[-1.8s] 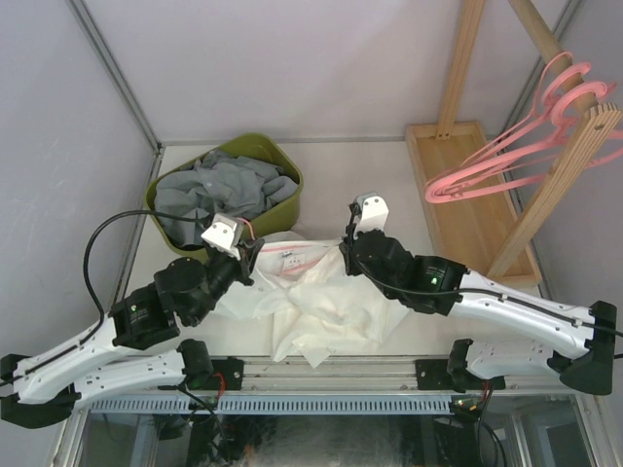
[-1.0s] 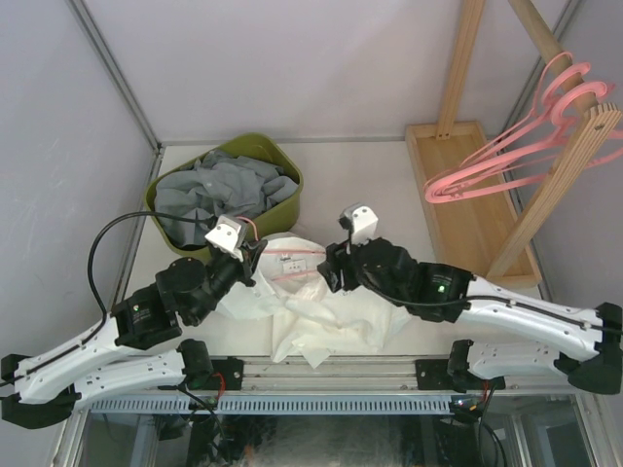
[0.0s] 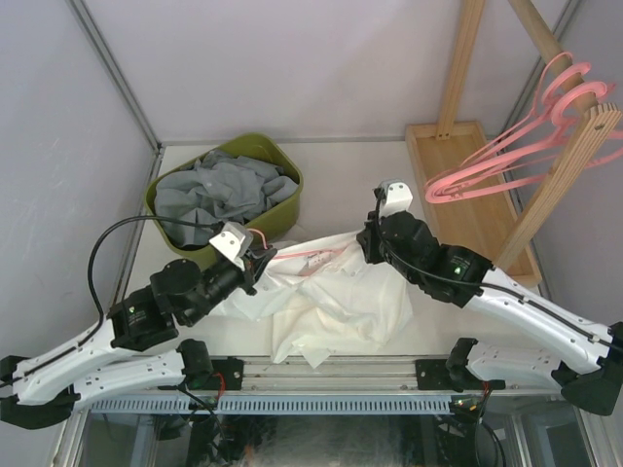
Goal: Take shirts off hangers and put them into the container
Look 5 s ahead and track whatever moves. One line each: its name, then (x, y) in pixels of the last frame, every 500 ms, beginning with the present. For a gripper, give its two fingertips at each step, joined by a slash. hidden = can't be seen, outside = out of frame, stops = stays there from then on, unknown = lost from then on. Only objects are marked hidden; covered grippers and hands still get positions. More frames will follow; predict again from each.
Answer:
white shirt: (311, 295) (308, 297) (305, 298) (303, 299) (298, 300) (293, 300) (289, 301) stops
thin pink wire hanger: (285, 266) (274, 269) (264, 267) (262, 266) (260, 265) (258, 263) (257, 263) (268, 270) (284, 278) (300, 274) (314, 263)
robot's left gripper: (274, 247)/(274, 247) (258, 243)/(258, 243) (246, 238)/(246, 238) (245, 240)/(245, 240) (251, 237)/(251, 237) (240, 239)/(240, 239) (230, 236)/(230, 236) (246, 237)/(246, 237) (278, 246)/(278, 246) (283, 249)/(283, 249) (258, 242)/(281, 253)
robot's right gripper: (363, 235)/(364, 234) (358, 252)/(359, 252) (351, 265)/(352, 264) (354, 265)/(355, 265) (356, 279)/(357, 278) (350, 277)/(351, 277) (344, 283)/(350, 278) (355, 279)/(366, 261) (311, 308)/(320, 288) (313, 298)/(315, 295) (328, 280)/(329, 279)

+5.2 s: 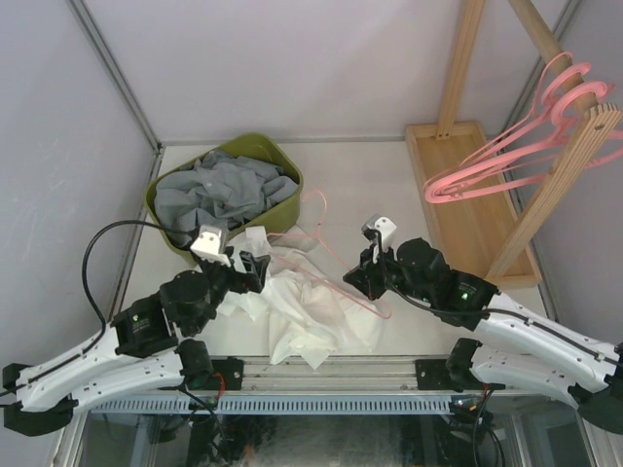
thin pink wire hanger: (320, 258) (320, 258) (352, 249) (352, 221) (352, 197) (361, 199) (361, 201) (362, 203) (362, 205) (311, 177) (347, 156)
robot's left gripper: (237, 247)/(269, 255) (254, 255)/(268, 255) (240, 260)/(240, 260) (269, 251)/(297, 260) (308, 254)/(335, 278) (322, 251)/(347, 278) (332, 254)/(344, 265) (332, 252)/(337, 257) (330, 250)/(330, 250) (283, 223)/(283, 223) (301, 191)/(301, 191)
robot's right gripper: (344, 277)/(345, 276) (346, 276)/(346, 275) (381, 274)/(382, 273) (370, 246)/(372, 245) (353, 217)/(355, 217) (356, 216)/(358, 217) (353, 220)/(355, 220) (350, 215)/(351, 216) (345, 215)/(348, 216) (332, 242)/(358, 237) (358, 271)/(379, 254)

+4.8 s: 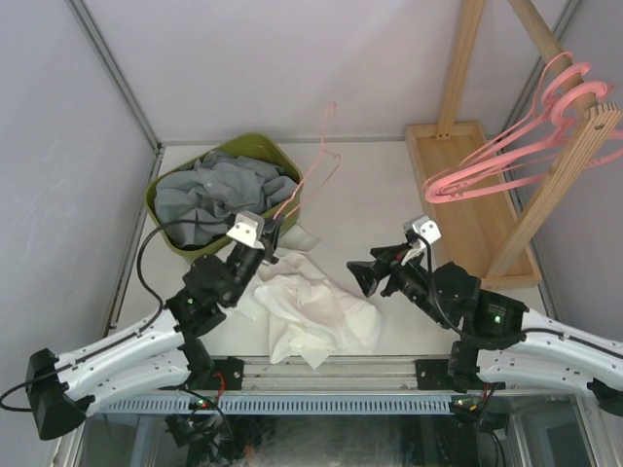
white shirt: (284, 299) (284, 299) (284, 299) (284, 299) (284, 299) (284, 299) (284, 299) (286, 299) (295, 301) (309, 304) (308, 302)
thin pink wire hanger: (310, 174) (392, 133) (465, 89) (501, 103) (520, 109) (519, 115) (519, 120) (521, 122) (519, 118) (514, 113) (515, 113)
robot's left gripper: (282, 213)/(282, 213) (333, 161)/(333, 161) (387, 111)/(387, 111) (417, 118)/(417, 118) (386, 130)/(403, 154) (316, 200)/(339, 221) (251, 265)/(284, 267) (251, 277)/(284, 271) (265, 297)/(297, 295) (302, 296)/(303, 296) (287, 265)/(288, 265)
robot's right gripper: (349, 263)/(370, 250) (369, 283)/(393, 261) (380, 287)/(403, 267) (380, 288)/(402, 268) (380, 287)/(403, 268) (374, 285)/(399, 266) (356, 282)/(382, 263) (354, 278)/(380, 259) (353, 279)/(379, 260) (360, 274)/(388, 259) (360, 274)/(389, 261)

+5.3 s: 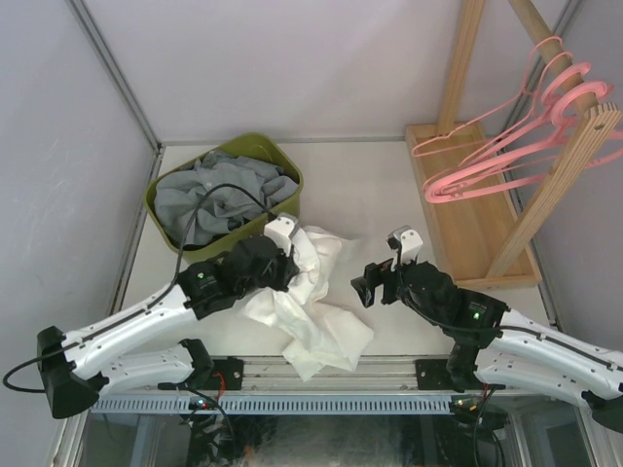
white shirt: (308, 301) (316, 314) (323, 312) (312, 294) (272, 221) (220, 162) (226, 199) stops
robot's left gripper: (296, 269)/(296, 269) (317, 311)/(331, 323) (317, 318)/(335, 338) (323, 317)/(324, 318) (272, 211)/(275, 212) (203, 131)/(208, 132) (228, 205)/(235, 205) (203, 195)/(237, 189) (226, 227)/(260, 223) (243, 266)/(271, 250) (238, 255)/(267, 242)
robot's right gripper: (354, 280)/(382, 267) (363, 270)/(392, 260) (367, 269)/(397, 262) (377, 265)/(408, 261) stops

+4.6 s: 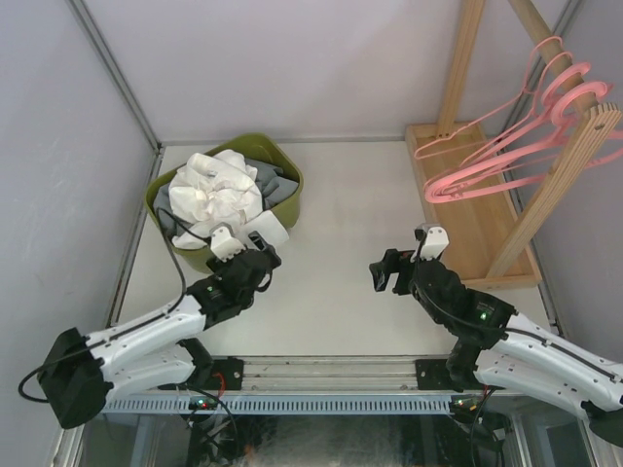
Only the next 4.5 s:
robot's left gripper: (242, 263)/(270, 247) (239, 253)/(268, 240) (248, 246)/(270, 239) (260, 234)/(260, 234) (265, 196)/(265, 196) (248, 177)/(248, 177) (248, 209)/(269, 208) (222, 202)/(256, 200) (149, 220)/(183, 204) (131, 231)/(167, 212)
robot's right gripper: (373, 265)/(403, 262) (377, 265)/(408, 263) (380, 265)/(411, 263) (381, 266)/(412, 264) (381, 266)/(411, 264) (381, 266)/(412, 265) (379, 266)/(409, 265) (362, 269)/(388, 255) (327, 242)/(353, 218) (375, 148)/(415, 134)

